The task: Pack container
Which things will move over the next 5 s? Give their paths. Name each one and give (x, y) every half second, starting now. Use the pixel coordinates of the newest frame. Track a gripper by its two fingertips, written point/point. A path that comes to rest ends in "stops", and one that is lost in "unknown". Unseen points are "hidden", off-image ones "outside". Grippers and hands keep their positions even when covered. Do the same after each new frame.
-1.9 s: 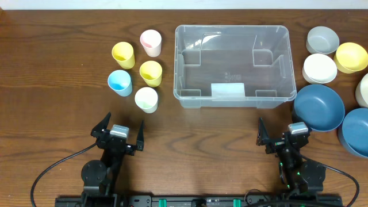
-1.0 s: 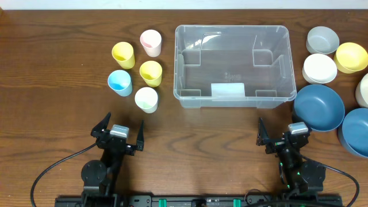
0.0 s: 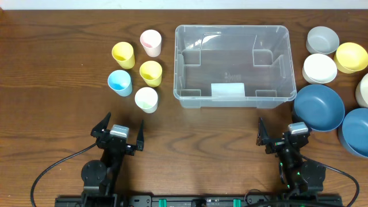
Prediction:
robot's right gripper: (260, 118)/(291, 113) (260, 118)/(291, 113) (253, 120)/(276, 114) (284, 112)/(315, 117) (320, 99)/(351, 122) (338, 95)/(360, 124) (338, 111)/(350, 141) (323, 120)/(332, 147) (317, 124)/(324, 149) (316, 130)/(320, 145) (316, 135)/(318, 142)

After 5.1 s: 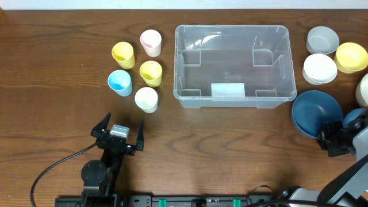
large dark blue bowl: (317, 114) (322, 108) (357, 73) (293, 62) (230, 52) (210, 60) (209, 64) (208, 67) (206, 70) stops
robot's right gripper: (318, 136)/(319, 140) (327, 132)/(327, 132) outside (278, 45)/(278, 45) (240, 60)/(240, 60) (231, 73)/(231, 73) (224, 76)/(227, 78) (215, 74)/(234, 84) (286, 46)/(315, 67) (354, 100)/outside (342, 118)/(356, 147)

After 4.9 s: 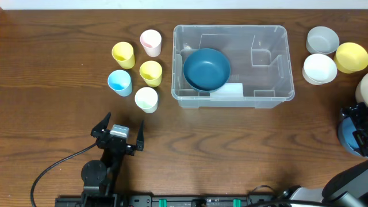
large dark blue bowl: (362, 132) (362, 132) (361, 133) (361, 139) (362, 140) (338, 74) (299, 38) (239, 47) (220, 52) (214, 60) (208, 70)
robot's right gripper: (342, 119)/(356, 148) (354, 104)/outside (335, 114)/(358, 134) (339, 126)/(347, 132) (345, 131)/(345, 131) outside (247, 16)/(247, 16) (202, 53)/(202, 53) (194, 57)/(194, 57) (192, 64)/(195, 64) (182, 67)/(204, 63)

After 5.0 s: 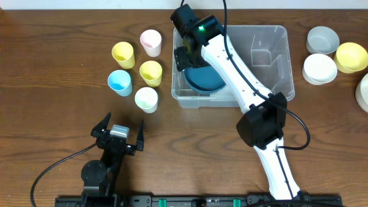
robot's right gripper: (182, 67)/(204, 63) (237, 55)/(241, 56) (237, 72)/(237, 72) (234, 86)/(234, 86) (229, 84)/(229, 84) (229, 83)/(229, 83) (254, 53)/(258, 53) (340, 51)/outside outside outside outside

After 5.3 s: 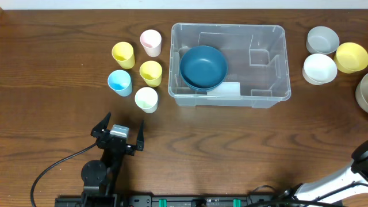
large cream bowl: (367, 93) (367, 93) (366, 101) hidden (303, 8) (255, 19) (214, 39) (207, 53) (204, 62) (204, 66) (204, 66)
robot's right gripper: outside outside outside outside (366, 28)/(366, 28) (254, 35)/(254, 35) (232, 55)/(232, 55) (224, 66)/(224, 66) (215, 62)/(231, 72) (224, 32)/(252, 44) (337, 40)/(364, 61)

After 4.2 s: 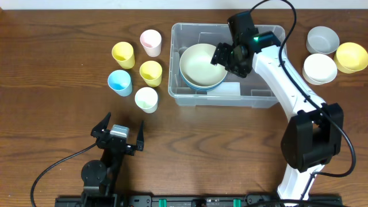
small white bowl: (320, 69) (320, 69) (320, 69) (320, 69) (320, 69) (319, 75) (327, 68) (336, 16) (303, 28) (270, 40) (250, 49)
robot's right gripper: (214, 61)/(232, 70) (279, 25)/(308, 42) (333, 50)/(358, 69) (326, 72)/(346, 93) (320, 77)/(338, 96) (326, 88)/(330, 92) (342, 88)/(342, 88) (333, 21)/(333, 21) (278, 46)/(278, 46) (267, 54)/(267, 54) (261, 59)/(261, 59)

